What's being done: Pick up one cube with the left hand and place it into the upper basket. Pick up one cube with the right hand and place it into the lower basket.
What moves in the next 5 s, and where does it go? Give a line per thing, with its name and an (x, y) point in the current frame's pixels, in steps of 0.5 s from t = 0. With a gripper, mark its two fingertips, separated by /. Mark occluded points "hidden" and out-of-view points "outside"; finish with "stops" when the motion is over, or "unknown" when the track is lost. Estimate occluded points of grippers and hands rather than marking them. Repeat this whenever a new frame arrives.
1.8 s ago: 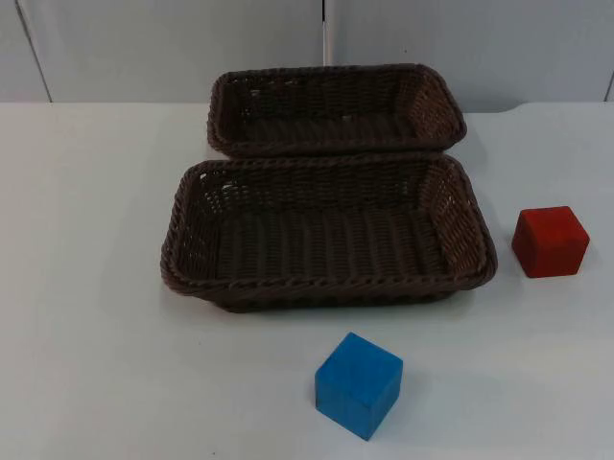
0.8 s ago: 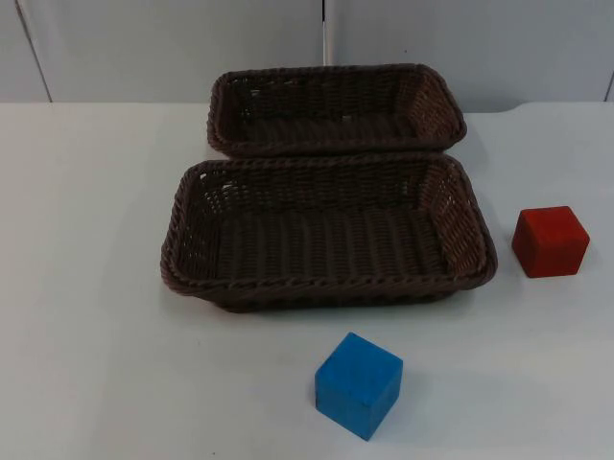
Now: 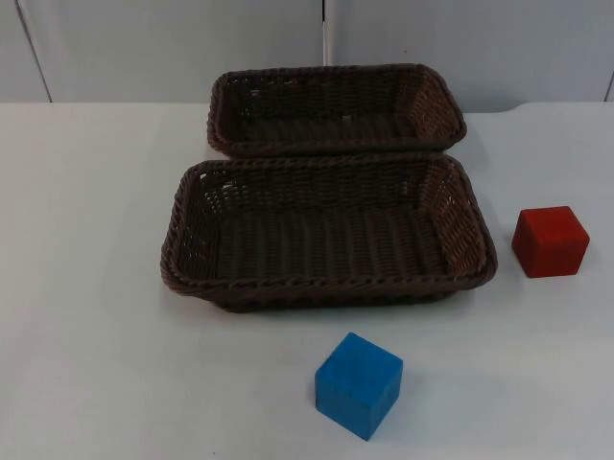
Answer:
robot's left gripper: outside outside outside outside outside/(42, 224) (2, 246)/(104, 247) (80, 298)/(184, 314) (176, 343)/(282, 369) (235, 375)/(340, 410) (280, 381)/(381, 419) (305, 353)/(405, 387)

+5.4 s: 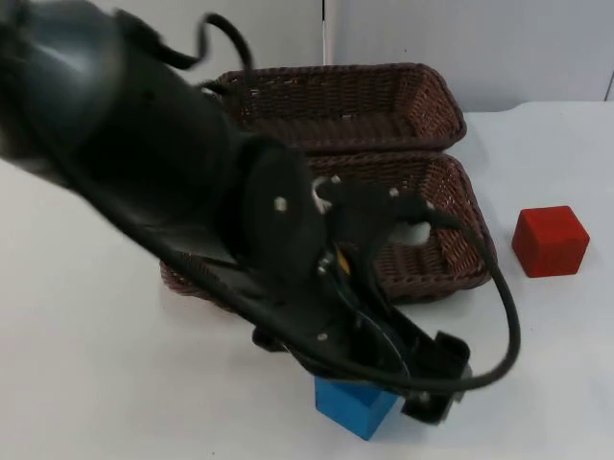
blue cube: (359, 385) (359, 385) (365, 389) (371, 394) (378, 369) (396, 264) (404, 190) (403, 191) (381, 177) (337, 137) (323, 88)
robot's left gripper: (347, 367)/(442, 406) (344, 386)/(436, 428) (344, 385)/(433, 429) (358, 392)/(417, 420) (364, 388)/(414, 412) (394, 251)/(453, 271) (397, 181)/(461, 199) (396, 182)/(459, 200) (392, 179)/(454, 201) (302, 112)/(356, 123) (333, 77)/(378, 86)

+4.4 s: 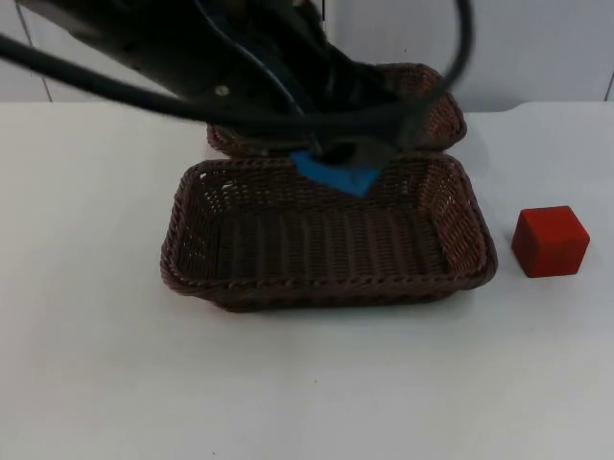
blue cube: (340, 147) (326, 98) (315, 60) (314, 66) (304, 84) (301, 109) (301, 119) stops
robot's left gripper: (328, 133)/(384, 148) (334, 83)/(382, 93) (304, 53)/(346, 54) (313, 60)/(351, 61) (294, 72)/(329, 73) (288, 112)/(321, 115) (281, 109)/(327, 113) (278, 72)/(329, 77) outside outside outside

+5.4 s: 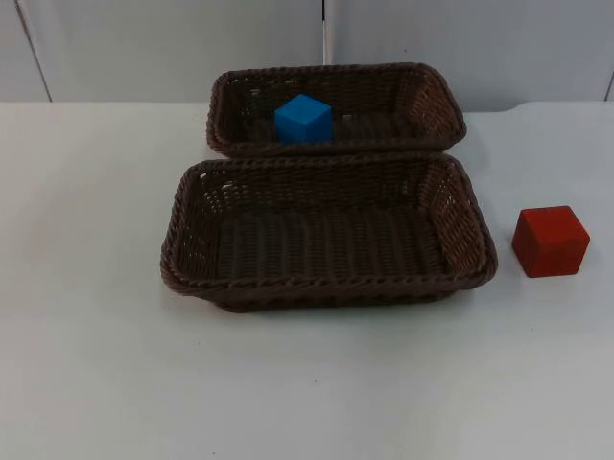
robot's right gripper: outside outside outside outside outside outside outside outside outside outside (557, 229)/outside

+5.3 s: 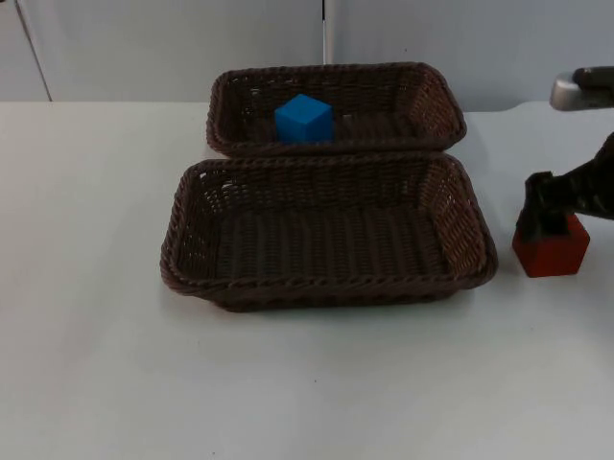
red cube: (551, 241) (551, 241) (565, 216) (584, 183) (608, 106) (612, 82) (609, 79) (533, 90) (464, 76) (421, 102) (379, 161)
robot's right gripper: (535, 240)/(612, 230) (521, 259)/(595, 249) (531, 263)/(586, 255) (560, 239)/(602, 232) outside outside outside (496, 135)/(540, 113) (460, 110)/(505, 88) (424, 152)/(465, 132) (367, 181)/(405, 163)

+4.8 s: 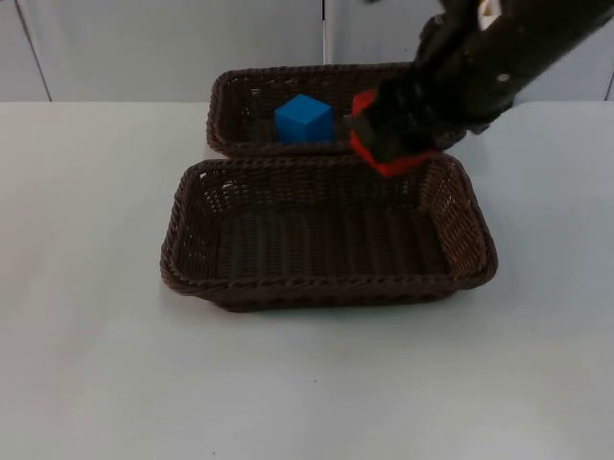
red cube: (393, 130) (366, 198) (358, 232) stops
robot's right gripper: (384, 153)/(424, 134) (349, 229)/(384, 211) (345, 249)/(381, 230) (343, 242)/(396, 215) (376, 59)/(444, 36) (387, 10)/outside outside (495, 8)/outside (584, 15)/outside outside outside

